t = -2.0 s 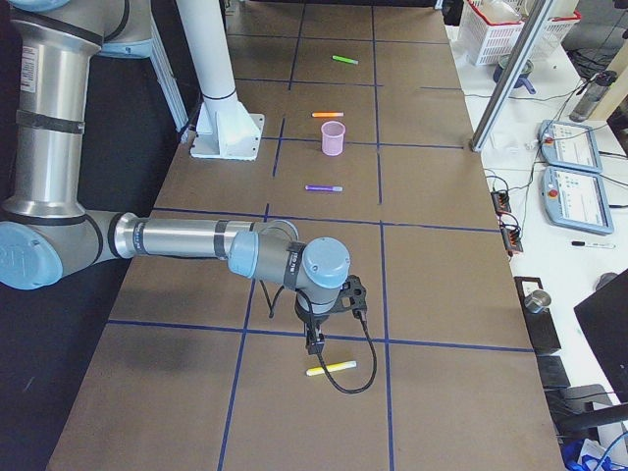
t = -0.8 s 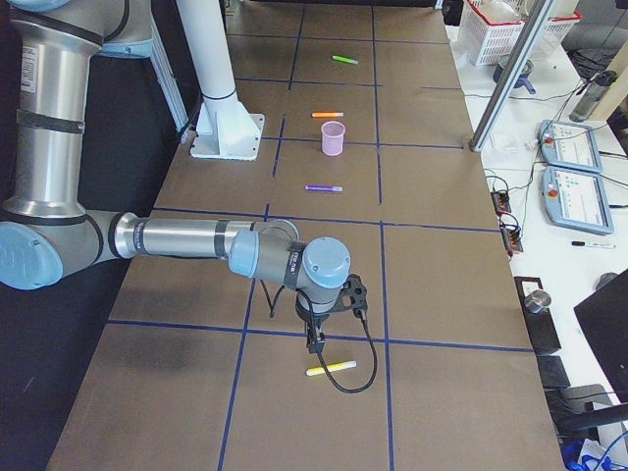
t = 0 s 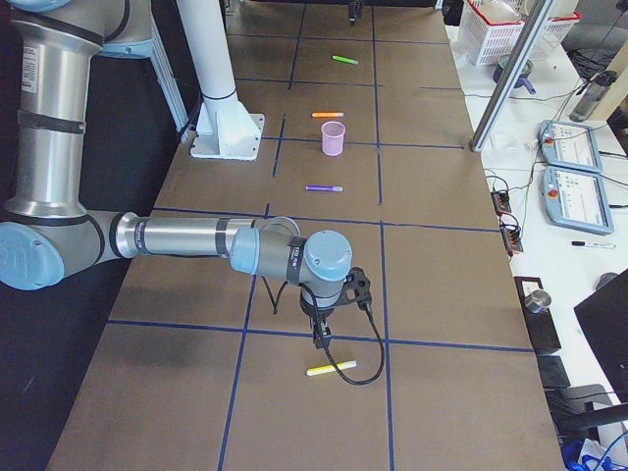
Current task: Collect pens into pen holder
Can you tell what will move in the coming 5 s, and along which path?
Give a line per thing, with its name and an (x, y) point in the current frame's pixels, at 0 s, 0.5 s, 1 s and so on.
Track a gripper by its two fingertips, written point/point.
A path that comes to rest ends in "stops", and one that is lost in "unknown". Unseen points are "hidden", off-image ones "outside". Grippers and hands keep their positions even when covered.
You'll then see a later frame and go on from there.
green pen: (344, 60) (344, 60) (344, 60) (344, 60) (344, 60) (347, 56) (351, 51) (356, 46) (362, 42) (364, 48) (363, 59)
robot's left gripper: (358, 22)/(352, 29) (354, 45)/(348, 54) (355, 59)/(350, 67) (353, 60)/(349, 68) (350, 59)/(347, 66) (349, 60)/(347, 66) (349, 62)/(348, 64) (356, 52)/(355, 54) (366, 43)/(365, 44) (370, 49)/(369, 51) (370, 58)/(369, 59)

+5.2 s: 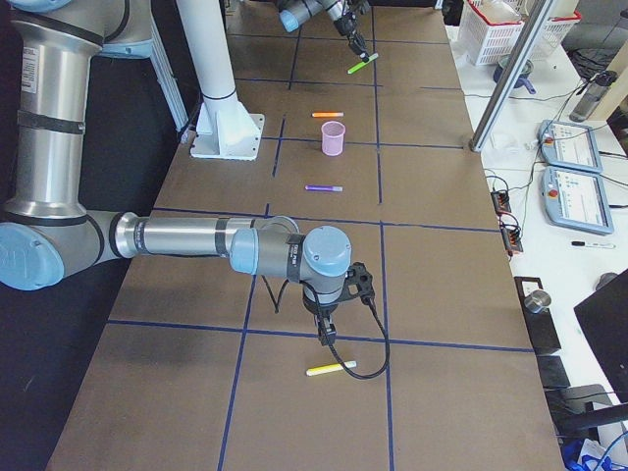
green pen: (363, 64) (348, 88) (343, 104) (341, 116) (340, 125) (337, 130) (335, 135) stops
robot's left gripper: (367, 65)/(366, 66) (350, 89)/(350, 90) (347, 109)/(347, 111) (346, 116)/(345, 118) (343, 119)/(342, 121) (340, 112)/(338, 121) (338, 98)/(336, 107) (336, 77)/(334, 87) (336, 67)/(333, 76) stops
robot's right gripper: (314, 302)/(323, 336) (314, 302)/(323, 337) (314, 302)/(323, 337) (314, 302)/(323, 337) (313, 302)/(323, 336) (314, 302)/(323, 336) (316, 300)/(326, 334) (319, 298)/(327, 332) (331, 311)/(338, 344) (338, 340)/(347, 372) (340, 347)/(350, 378)

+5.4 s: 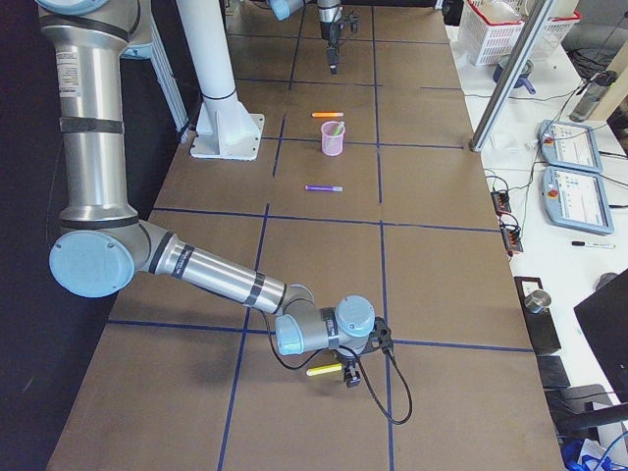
yellow pen: (332, 368) (332, 368) (332, 369) (333, 369) (355, 323) (374, 266) (386, 190) (373, 163) (359, 136) (347, 120) (341, 126)
robot's right gripper: (339, 350)/(347, 378) (337, 357)/(343, 376) (337, 361)/(341, 374) (339, 362)/(341, 368) (358, 331)/(359, 336) (381, 262)/(382, 267) (392, 186)/(392, 191) (387, 141)/(387, 145) (368, 116)/(368, 120) (349, 114)/(349, 118) (339, 119)/(339, 122)

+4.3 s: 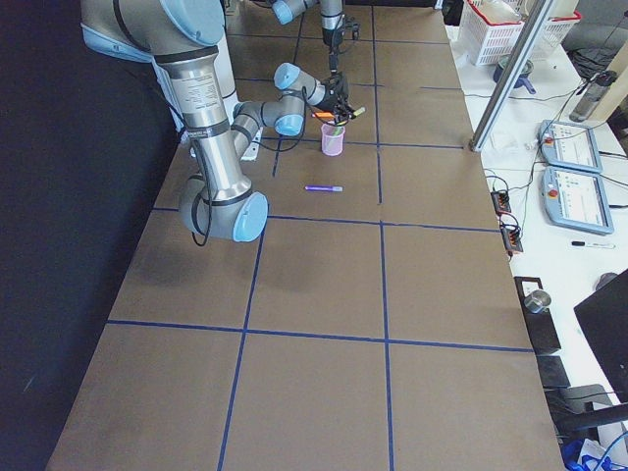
yellow pen: (349, 118) (343, 124) (336, 130) (332, 135) (332, 135) (332, 135) hidden hidden hidden hidden hidden
robot's left gripper: (335, 67)/(333, 79) (335, 68)/(334, 80) (335, 68)/(334, 80) (335, 69)/(333, 81) (334, 74)/(334, 86) (335, 86)/(336, 99) (335, 99)/(336, 111) (334, 106)/(335, 116) (333, 109)/(334, 118) stops
robot's right gripper: (354, 114)/(354, 118) (340, 117)/(340, 121) (338, 114)/(339, 123) (340, 109)/(342, 129) (348, 119)/(348, 138) (351, 132)/(351, 151) (355, 146)/(358, 166) (356, 149)/(359, 169) stops

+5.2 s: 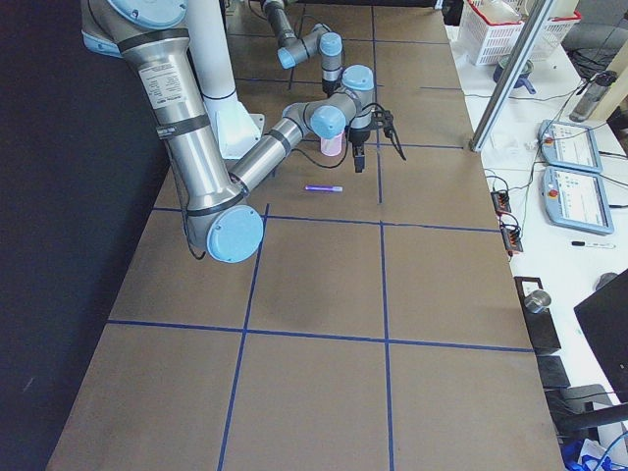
robot's left gripper: (330, 114)/(330, 120) (329, 114)/(330, 120) (329, 115)/(329, 120) (329, 116)/(329, 118) (335, 110)/(335, 112) (347, 103)/(346, 105) (349, 105)/(348, 107) (343, 118)/(342, 120) (341, 126)/(339, 128) (338, 129)/(335, 132) (339, 122)/(330, 131)

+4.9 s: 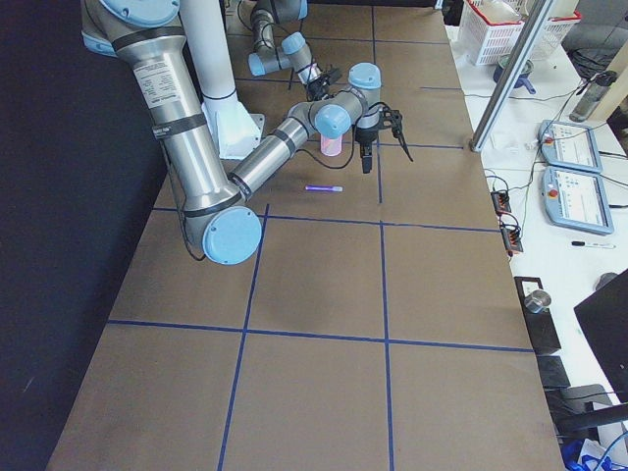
robot's left gripper: (338, 126)/(332, 132) (341, 115)/(330, 124) (344, 96)/(335, 107) (343, 79)/(338, 90) (344, 73)/(339, 83) stops
robot's right gripper: (364, 151)/(366, 172) (364, 152)/(366, 173) (363, 152)/(365, 173) (357, 153)/(358, 173) (347, 166)/(347, 185) (340, 172)/(338, 189) (336, 177)/(334, 193) (333, 181)/(331, 195) (331, 186)/(330, 195) stops

